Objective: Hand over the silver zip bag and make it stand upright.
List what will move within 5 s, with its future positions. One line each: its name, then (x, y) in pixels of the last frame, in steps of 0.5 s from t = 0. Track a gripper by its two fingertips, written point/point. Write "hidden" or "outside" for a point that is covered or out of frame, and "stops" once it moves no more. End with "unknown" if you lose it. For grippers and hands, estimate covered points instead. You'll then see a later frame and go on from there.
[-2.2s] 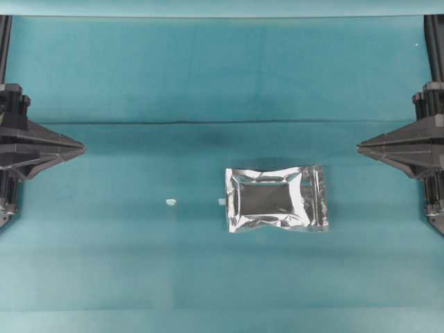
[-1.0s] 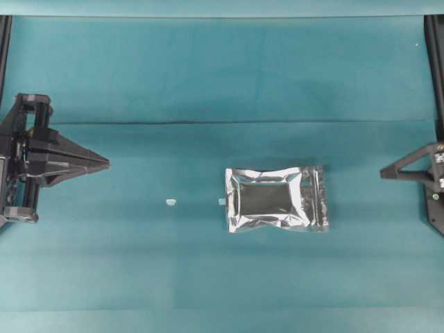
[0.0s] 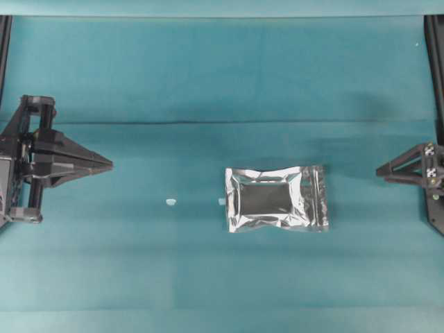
silver zip bag: (276, 199) (276, 199) (276, 199) (276, 199) (276, 199) (275, 199) (269, 201) (266, 197) (264, 192) (254, 192) (245, 190)
robot's left gripper: (115, 164)/(115, 164) (116, 159)/(116, 159) (114, 158)/(114, 158) (111, 159)/(111, 159) (109, 160)/(109, 160) (105, 160)/(105, 160) (104, 160)/(104, 160) (104, 160)/(104, 160) (103, 161)/(103, 161) (102, 161)/(102, 161) (98, 161)/(98, 161)
robot's right gripper: (378, 170)/(390, 177) (355, 172)/(371, 176) (338, 184)/(358, 185) (320, 186)/(342, 187) (296, 193)/(318, 193) (299, 193)/(308, 194) (307, 196)/(310, 195) (282, 188)/(285, 186) (274, 180)/(276, 177) (256, 179)/(257, 175) (242, 165)/(243, 160)

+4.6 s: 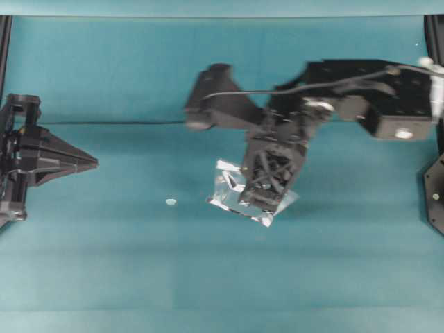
silver zip bag: (252, 192) (244, 190) (236, 188) (228, 185) (226, 186) (224, 186) stops
robot's left gripper: (101, 161)/(101, 161) (99, 160)/(99, 160) (107, 150)/(105, 171) (133, 148)/(131, 192) (167, 161)/(170, 202) (195, 166)/(199, 205) (219, 171)/(225, 209) (221, 170)/(227, 208) (221, 174)/(226, 209) (222, 184)/(224, 197) (225, 185)/(226, 198)
robot's right gripper: (251, 179)/(252, 174) (240, 166)/(240, 161) (231, 167)/(231, 162) (225, 169)/(225, 164) (222, 170)/(222, 165) (219, 173)/(219, 168) (218, 173)/(218, 169) (216, 173)/(216, 168) (216, 174)/(216, 169) (219, 175)/(218, 170) (221, 176)/(221, 171)

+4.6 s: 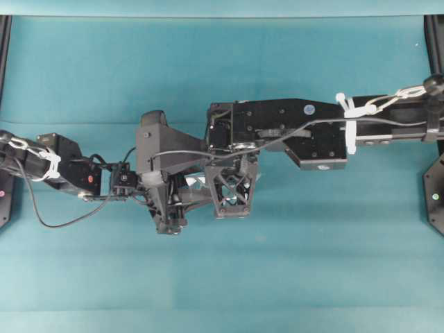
robot's right gripper: (219, 175)/(218, 170) (222, 176)/(222, 171) (223, 198)/(220, 152) (235, 181)/(236, 132) (256, 174)/(260, 123) (284, 176)/(287, 123) (295, 178)/(297, 125) stops

